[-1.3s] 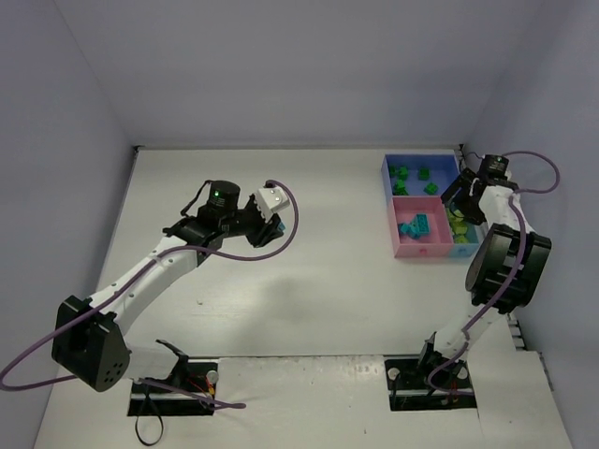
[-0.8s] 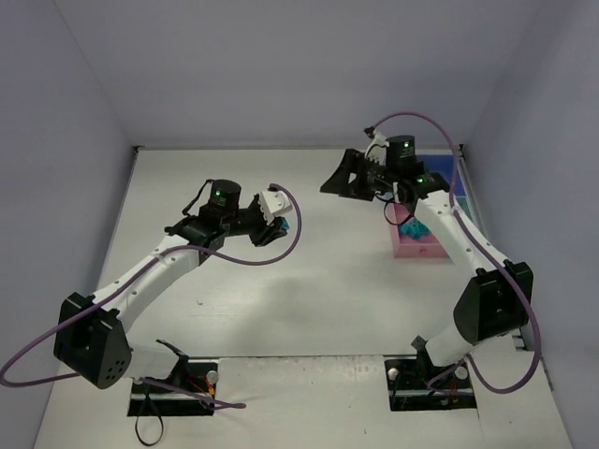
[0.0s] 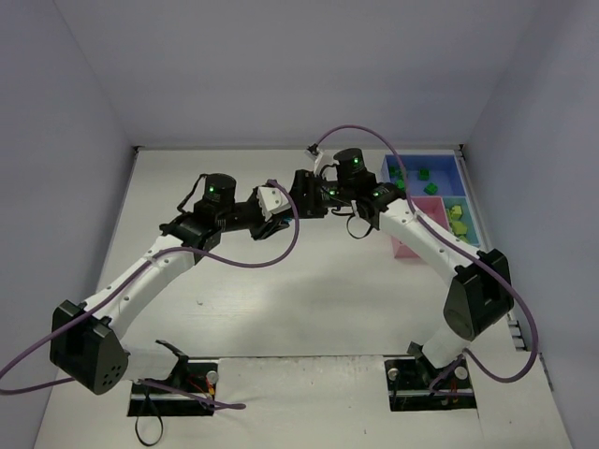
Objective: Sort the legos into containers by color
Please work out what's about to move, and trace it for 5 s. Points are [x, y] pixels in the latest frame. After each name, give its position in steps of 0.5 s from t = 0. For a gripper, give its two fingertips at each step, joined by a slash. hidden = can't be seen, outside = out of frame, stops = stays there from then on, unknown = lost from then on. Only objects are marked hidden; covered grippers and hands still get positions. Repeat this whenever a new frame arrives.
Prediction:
teal lego brick: [286, 221] [286, 222] [286, 223] [305, 213] [360, 209] [399, 220] [401, 225] [401, 225] [401, 225] hidden hidden
green lego brick: hidden hidden hidden [281, 228] [282, 226] [287, 221] [294, 215] [292, 212] [288, 211] [297, 196] [301, 179]
robot's left gripper: [287, 214]/[289, 221] [283, 209]/[288, 224] [279, 215]/[283, 226] [285, 219]/[287, 226] [283, 224]/[286, 231] [288, 219]/[291, 225] [298, 214]/[301, 218] [290, 215]/[293, 222] [291, 210]/[294, 216] [297, 199]/[301, 199] [301, 185]/[303, 181]
robot's right gripper: [275, 216]/[285, 216] [276, 216]/[280, 216] [276, 217]/[280, 217] [284, 215]/[288, 216] [348, 197]/[354, 199] [398, 216]/[409, 221] [374, 198]/[393, 200] [325, 187]/[343, 181] [298, 203]/[311, 200] [308, 207]/[322, 191] [305, 194]/[318, 171]

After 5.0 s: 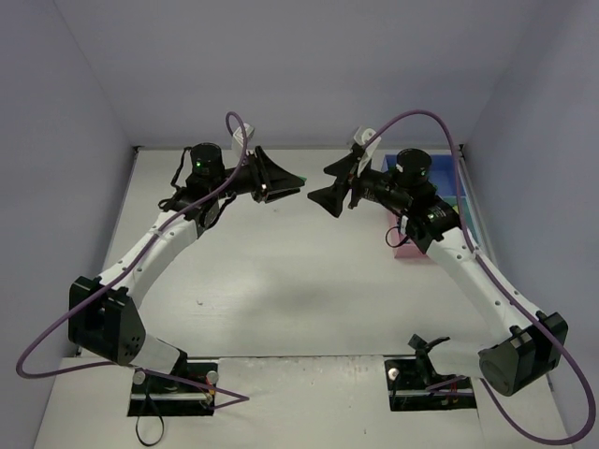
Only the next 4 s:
green lego brick: [300, 180] [301, 172] [300, 170] hidden [351, 162] hidden [422, 187] stops
robot's left gripper: [300, 186]/[302, 183] [302, 180]/[303, 175] [302, 178]/[303, 174] [301, 180]/[303, 171] [257, 185]/[270, 174] [210, 212]/[233, 207] [194, 220]/[219, 215] [174, 220]/[202, 215] [153, 244]/[181, 237]
robot's right gripper: [308, 194]/[320, 173] [292, 190]/[303, 167] [286, 180]/[290, 169] [290, 178]/[292, 174] [362, 165]/[365, 164] [402, 163]/[422, 165] [411, 146]/[443, 150] [426, 170]/[463, 174] [426, 207]/[466, 209]

